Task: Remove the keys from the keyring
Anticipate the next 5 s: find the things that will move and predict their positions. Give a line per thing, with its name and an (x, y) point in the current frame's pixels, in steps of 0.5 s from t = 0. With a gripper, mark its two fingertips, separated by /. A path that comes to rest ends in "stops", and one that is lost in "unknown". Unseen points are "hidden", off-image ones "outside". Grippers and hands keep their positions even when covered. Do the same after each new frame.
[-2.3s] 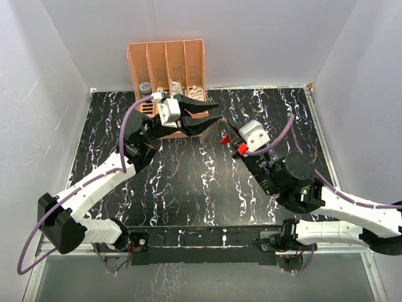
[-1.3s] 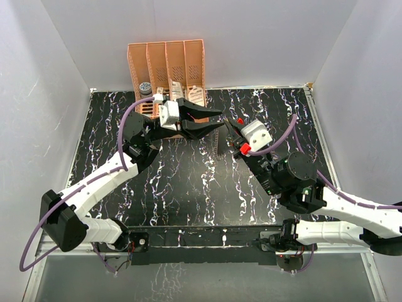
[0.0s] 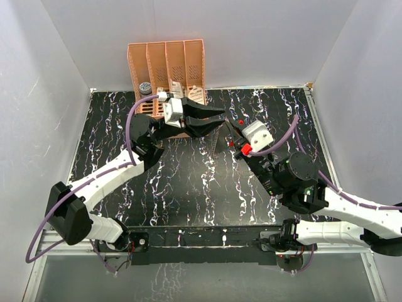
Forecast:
metal keyring plate with red handle: (225, 135) (224, 135) (224, 131) (211, 139) (198, 148) (203, 153) (205, 149) (217, 151) (218, 155) (212, 156) (212, 153)
robot's left gripper: (225, 111)/(227, 119) (215, 104)/(218, 112) (205, 118)/(209, 126) (183, 110)/(189, 119) (195, 114)/(200, 123) (205, 121)/(208, 130) (204, 123)/(207, 132) (207, 122)/(209, 131) (208, 124)/(210, 132) (211, 127)/(212, 135) (217, 132)/(217, 134)
robot's right gripper: (226, 120)/(228, 118) (226, 120)/(228, 119) (221, 110)/(223, 108) (204, 135)/(205, 132) (211, 135)/(212, 133) (210, 136)/(211, 134) (209, 134)/(211, 132) (211, 134)/(212, 131) stops

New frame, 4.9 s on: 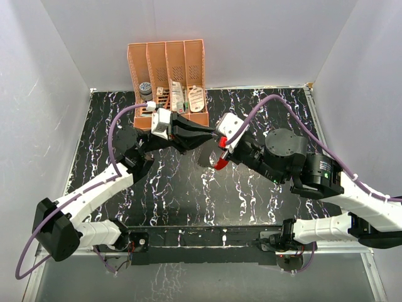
metal keyring plate with red handle: (212, 153) (213, 153) (213, 152) (213, 151) (212, 150) (220, 151) (218, 154) (215, 155) (209, 158) (198, 160) hidden
robot's left gripper: (217, 131)/(217, 134) (216, 128)/(217, 130) (215, 126)/(216, 128) (215, 122)/(216, 124) (217, 119)/(218, 121) (215, 115)/(218, 123) (212, 112)/(215, 123) (211, 117)/(214, 124) (197, 119)/(201, 125) (181, 115)/(196, 132) (188, 127)/(197, 140)
robot's right gripper: (212, 134)/(214, 132) (215, 133)/(217, 131) (218, 132)/(219, 130) (222, 131)/(223, 129) (223, 130)/(224, 129) (222, 132)/(223, 130) (220, 133)/(221, 131) (220, 133)/(221, 131) (205, 131)/(206, 129) (203, 146)/(204, 144) (207, 145)/(208, 143)

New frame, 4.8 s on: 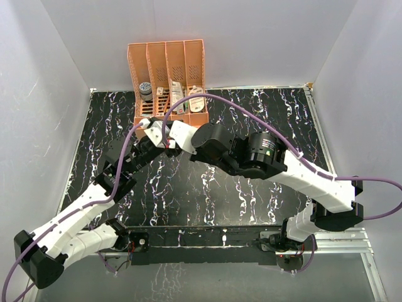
metal keyring plate with red handle: hidden (210, 155) (202, 157) (208, 157) (214, 156) (209, 156) (211, 154) (214, 154) (215, 155) (212, 156) (211, 155)
robot's left gripper: (183, 121)/(193, 132) (178, 118)/(187, 131) (183, 108)/(185, 122) (205, 127)/(204, 144) (209, 129)/(208, 140) (213, 131)/(211, 140) (216, 134)/(214, 143) (217, 134)/(216, 142) (215, 135)/(214, 145) (215, 134)/(214, 144) (215, 132)/(214, 139)

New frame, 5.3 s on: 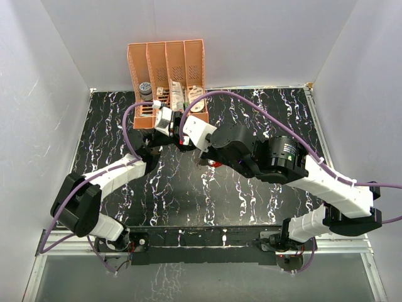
metal keyring plate with red handle: (210, 155) (215, 155) (215, 156) (214, 157) (218, 157) (217, 152) (222, 151) (225, 154) (223, 156) stops
robot's left gripper: (215, 131)/(214, 138) (216, 132)/(215, 139) (217, 134)/(216, 140) (220, 137)/(219, 141) (224, 137)/(224, 139) (221, 129)/(221, 131) (218, 128)/(219, 129) (217, 124)/(219, 132) (221, 132)/(221, 138) (220, 128)/(221, 134) (220, 129)/(221, 133)
robot's right gripper: (212, 141)/(213, 139) (213, 141)/(214, 139) (212, 140)/(213, 138) (214, 140)/(215, 138) (217, 140)/(218, 138) (221, 136)/(222, 134) (224, 133)/(226, 131) (223, 132)/(225, 130) (222, 131)/(223, 129) stops

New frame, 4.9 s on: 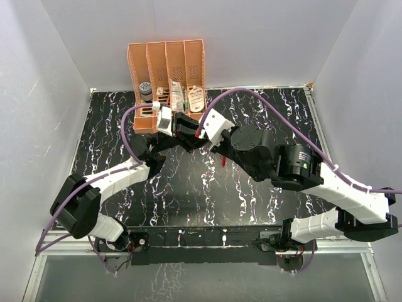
metal keyring plate with red handle: (222, 155) (218, 157) (214, 155) (215, 154) (217, 152) hidden hidden hidden hidden (226, 154) (230, 150)
robot's left gripper: (220, 128)/(220, 132) (221, 130)/(221, 133) (222, 130)/(222, 132) (213, 127)/(214, 129) (212, 127)/(212, 129) (203, 121)/(204, 123) (217, 113)/(221, 128) (223, 116)/(225, 127) (227, 121)/(227, 129) (230, 123)/(231, 131) (233, 126)/(233, 130)
robot's right gripper: (220, 131)/(221, 129) (218, 131)/(220, 129) (218, 131)/(219, 129) (217, 130)/(218, 129) (218, 130)/(219, 128) (243, 122)/(245, 121) (241, 123)/(243, 121) (238, 124)/(240, 122) (234, 125)/(236, 123) (229, 125)/(231, 124) (229, 125)/(231, 124)

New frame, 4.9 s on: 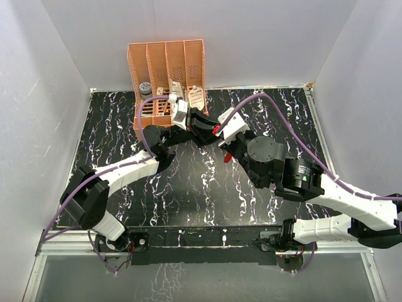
metal keyring plate with red handle: (229, 151) (231, 149) (218, 163) (207, 170) stops
robot's left gripper: (233, 126)/(233, 130) (233, 124)/(233, 125) (224, 115)/(225, 116) (214, 120)/(215, 121) (188, 125)/(191, 126) (171, 122)/(173, 122) (156, 134)/(160, 133) (148, 135)/(155, 134) stops
robot's right gripper: (229, 125)/(231, 124) (230, 125)/(232, 124) (231, 125)/(238, 121) (237, 128)/(246, 124) (206, 162)/(229, 148) (212, 133)/(220, 129) (188, 170)/(193, 166) (184, 184)/(190, 180) (176, 176)/(183, 173) (179, 175)/(186, 172) (185, 173)/(186, 173)

